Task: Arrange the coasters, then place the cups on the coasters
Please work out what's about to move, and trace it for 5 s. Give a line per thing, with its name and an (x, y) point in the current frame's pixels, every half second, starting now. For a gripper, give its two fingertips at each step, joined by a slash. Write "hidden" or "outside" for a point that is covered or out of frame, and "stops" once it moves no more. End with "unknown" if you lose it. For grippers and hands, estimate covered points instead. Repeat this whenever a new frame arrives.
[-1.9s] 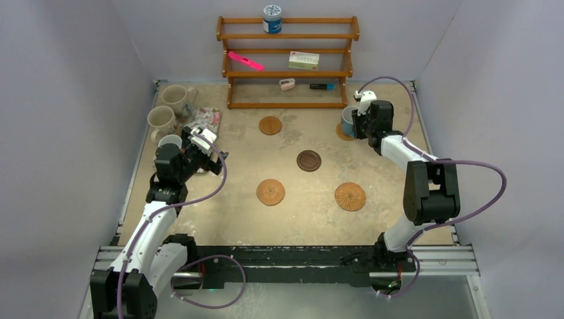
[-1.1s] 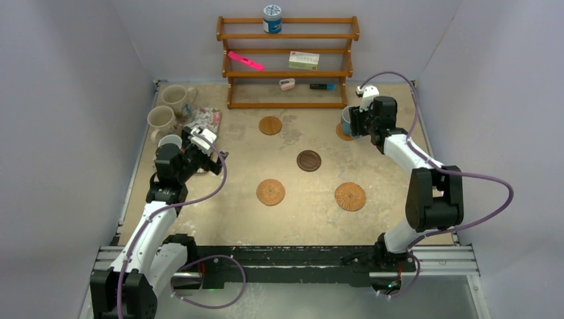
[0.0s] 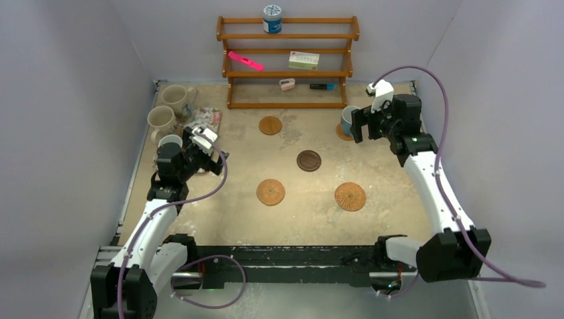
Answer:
robot's left gripper: (206, 137)/(228, 153) (206, 137)/(229, 154) (206, 137)/(229, 153) (201, 138)/(224, 152) (178, 139)/(204, 145) (170, 141)/(197, 144) (160, 140)/(188, 140) (158, 140)/(186, 141) (160, 144)/(187, 146) (158, 145)/(186, 148) (155, 147)/(183, 150)
robot's right gripper: (352, 128)/(377, 118) (367, 152)/(397, 142) (361, 169)/(389, 159) (363, 171)/(392, 163) stops

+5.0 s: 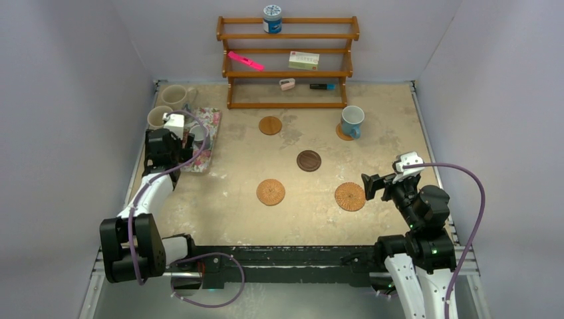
robot's left gripper: (155, 147)/(183, 149) (159, 146)/(187, 149) (159, 146)/(187, 149) (157, 147)/(184, 151) (151, 148)/(179, 152) (159, 151)/(186, 156) (155, 155)/(182, 159) (145, 157)/(173, 159) (153, 158)/(175, 160) (162, 158)/(168, 158) (164, 159)/(167, 159)

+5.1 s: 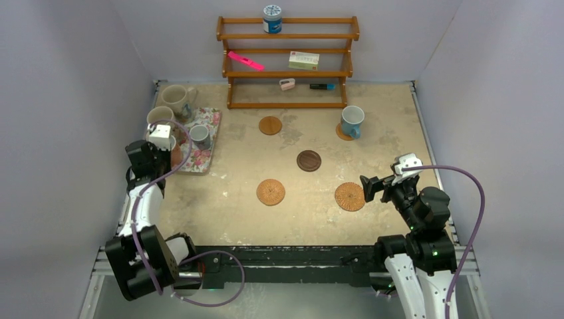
pink mug with white interior: (171, 151) (174, 148) (175, 134) (199, 118) (230, 113) (252, 116) (266, 118) stops
robot's left gripper: (164, 158)/(168, 159) (168, 157)/(171, 158) (169, 144)/(172, 145) (191, 124)/(195, 126) (228, 121)/(231, 123) (242, 113)/(245, 115) (259, 126)/(262, 127) (264, 119)/(267, 121) stops

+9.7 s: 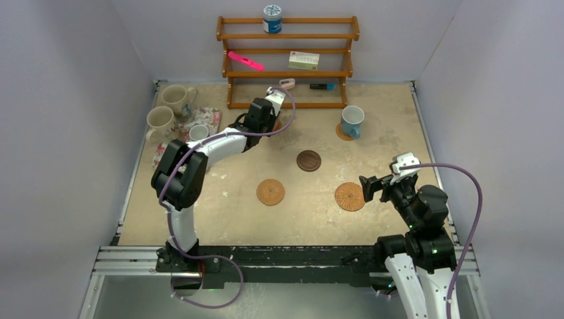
robot's left gripper: (263, 121)/(269, 124) (261, 119)/(271, 124) (254, 111)/(272, 120) (226, 104)/(250, 113) (180, 118)/(208, 123) (171, 131)/(200, 134) (178, 132)/(205, 137) (192, 106)/(218, 116) (200, 113)/(221, 128) (202, 118)/(220, 134) (200, 123)/(217, 139)

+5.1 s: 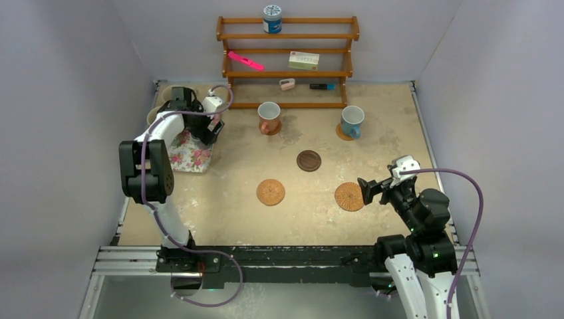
robot's left gripper: (199, 126)/(216, 140) (193, 128)/(210, 142) (189, 133)/(208, 145) (184, 137)/(204, 148) (187, 141)/(207, 152) (189, 144)/(209, 155) (188, 142)/(209, 153) (184, 139)/(205, 150) (182, 137)/(199, 145) (190, 142)/(197, 147) (193, 146)/(196, 148)

